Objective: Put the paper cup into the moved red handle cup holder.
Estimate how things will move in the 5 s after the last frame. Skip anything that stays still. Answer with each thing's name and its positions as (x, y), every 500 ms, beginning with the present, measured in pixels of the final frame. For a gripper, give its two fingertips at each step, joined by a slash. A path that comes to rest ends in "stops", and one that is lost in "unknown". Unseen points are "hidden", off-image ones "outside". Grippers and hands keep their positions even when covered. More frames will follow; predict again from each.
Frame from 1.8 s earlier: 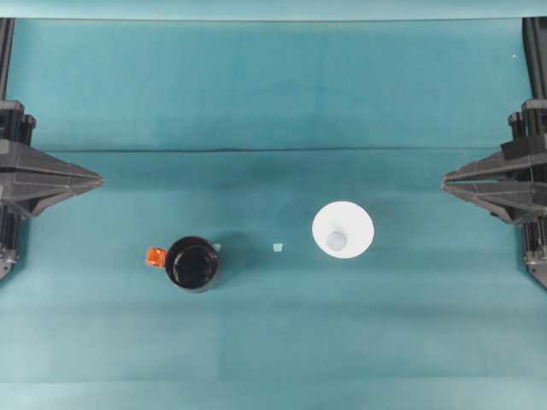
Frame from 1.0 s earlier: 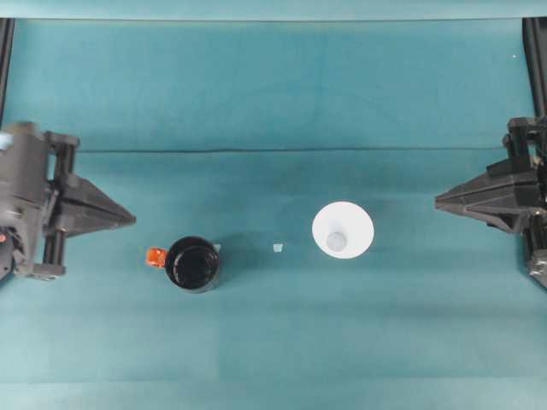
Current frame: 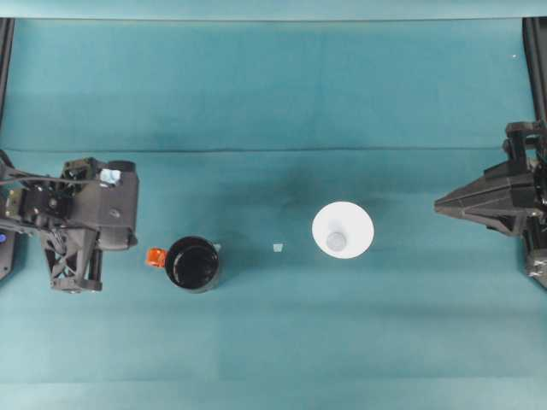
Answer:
black cup holder with red handle: (190, 264) (190, 264) (190, 264) (190, 264) (191, 262) (200, 253) (235, 241) (257, 236) (272, 234) stops
robot's left gripper: (137, 243)/(137, 245) (148, 220)/(143, 275) (166, 230)/(162, 285) (169, 233)/(165, 288) (172, 250)/(170, 270) (174, 251)/(173, 266) (213, 235)/(211, 253) (245, 221)/(244, 237) (253, 234)/(252, 250) stops

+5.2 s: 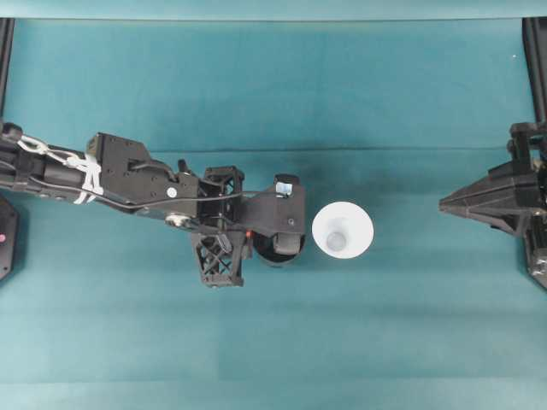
white paper cup: (343, 230) (343, 230) (343, 230) (343, 230) (343, 230) (343, 230) (343, 230) (343, 230) (344, 230) (351, 225) (340, 185)
robot's left gripper: (253, 236)/(252, 252) (257, 219)/(254, 271) (235, 201)/(231, 258) (189, 191)/(181, 252) (187, 190)/(179, 251) (183, 191)/(175, 252) (179, 193)/(171, 253) stops
robot's right gripper: (446, 202)/(446, 202) (446, 202)/(446, 202) (446, 202)/(446, 202) (441, 200)/(441, 199) (391, 209)/(396, 180) (358, 231)/(374, 173) (336, 241)/(352, 187) (334, 237)/(350, 188) (343, 214)/(344, 212) (350, 208)/(350, 208) (348, 157)/(348, 157)

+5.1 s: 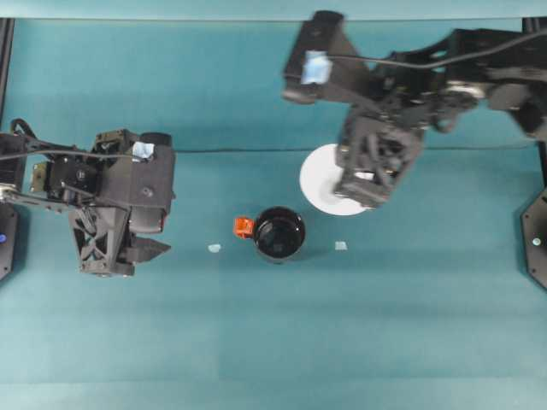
white paper cup: (338, 179) (302, 200) (273, 219) (277, 229) stops
robot's right gripper: (341, 155)/(341, 155) (295, 159)/(295, 159) (274, 198)/(274, 198) (278, 207)/(278, 207) (280, 208)/(280, 208) (272, 228)/(285, 187) (269, 222)/(285, 164) (281, 205)/(290, 135) (308, 208)/(315, 134) (315, 211)/(321, 138) (315, 212)/(322, 138)

